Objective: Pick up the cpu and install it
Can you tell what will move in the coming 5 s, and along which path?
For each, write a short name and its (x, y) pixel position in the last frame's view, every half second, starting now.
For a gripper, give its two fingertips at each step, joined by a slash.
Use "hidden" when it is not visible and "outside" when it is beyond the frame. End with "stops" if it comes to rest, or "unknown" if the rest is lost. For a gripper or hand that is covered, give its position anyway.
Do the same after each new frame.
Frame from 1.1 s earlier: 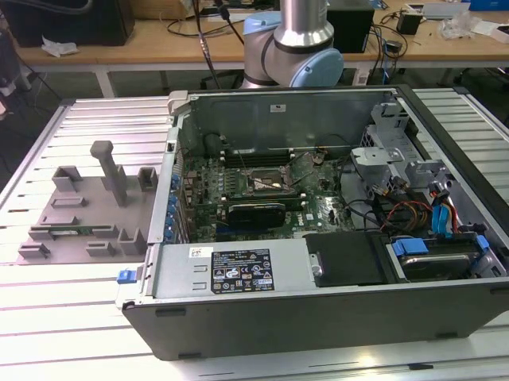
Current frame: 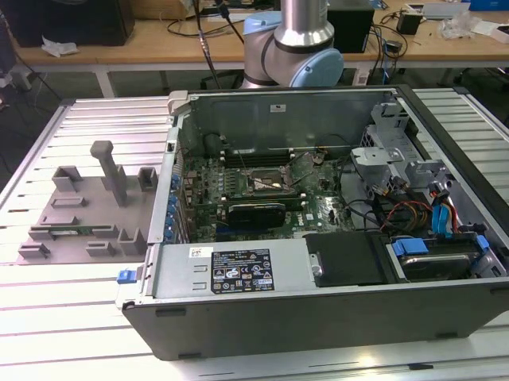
silver square CPU chip: hidden hidden hidden hidden (41, 101) (48, 101) (59, 100) (71, 100) (83, 99) (97, 99) (110, 98)
gripper: (8, 99)/outside (15, 99)/outside (21, 99)/outside (53, 98)/(20, 99) (63, 98)/(30, 99) (72, 98)/(39, 99) (83, 98)/(49, 99) (93, 98)/(59, 99) (104, 98)/(71, 99) (121, 98)/(88, 99) (133, 97)/(100, 98)

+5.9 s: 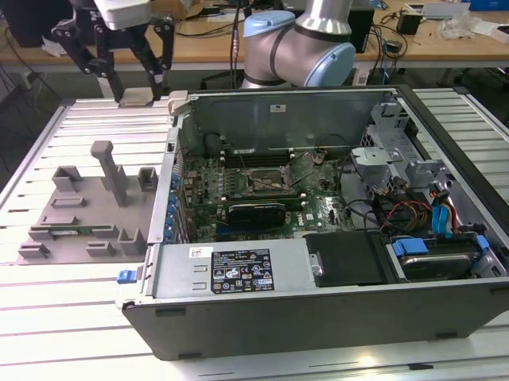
silver square CPU chip: (137, 97) (151, 97) (166, 97) (182, 96) (202, 96) (218, 95) (231, 95) (234, 95) (237, 100) (242, 109) (247, 115)
gripper: (158, 97)/(125, 98) (170, 97)/(137, 98) (186, 97)/(154, 98) (203, 97)/(170, 98) (220, 97)/(187, 98) (237, 97)/(205, 98) (251, 97)/(219, 98) (252, 97)/(220, 98) (254, 102)/(222, 103) (260, 112)/(229, 113) (264, 118)/(233, 119)

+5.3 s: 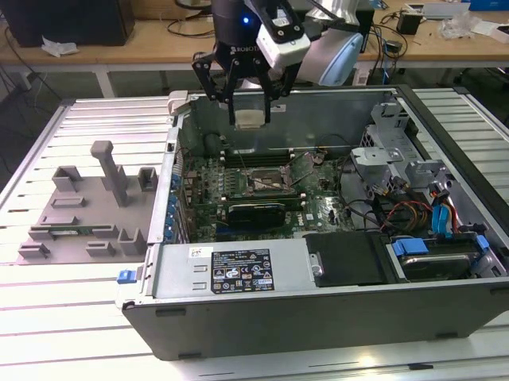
silver square CPU chip: (250, 119) (255, 125) (258, 130) (258, 133) (258, 136) (259, 140) (261, 144) (260, 148) (260, 153) stops
gripper: (266, 121)/(236, 122) (271, 127)/(242, 128) (274, 132)/(245, 133) (273, 134)/(245, 135) (272, 138)/(245, 139) (274, 142)/(248, 143) (274, 145)/(249, 146) (274, 149)/(249, 150) (273, 154)/(248, 155) stops

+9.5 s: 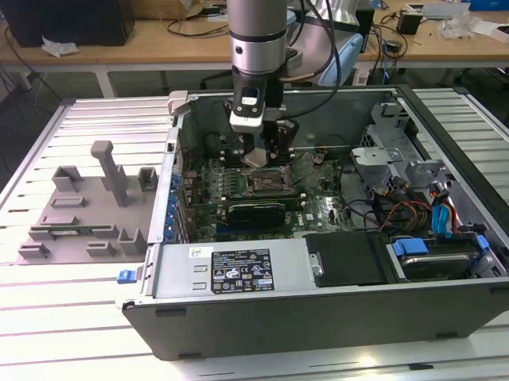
silver square CPU chip: (256, 158) (256, 159) (256, 159) (256, 159) (256, 159) (256, 160) (257, 160) (256, 160) (257, 162) (260, 164) (264, 168)
gripper: (270, 166)/(252, 155) (269, 167)/(253, 155) (268, 168)/(254, 154) (267, 168)/(255, 154) (266, 169)/(256, 154) (264, 170)/(257, 154) (263, 170)/(258, 154) (262, 171)/(259, 155) (264, 171)/(261, 155) (266, 175)/(263, 159) (270, 178)/(267, 162)

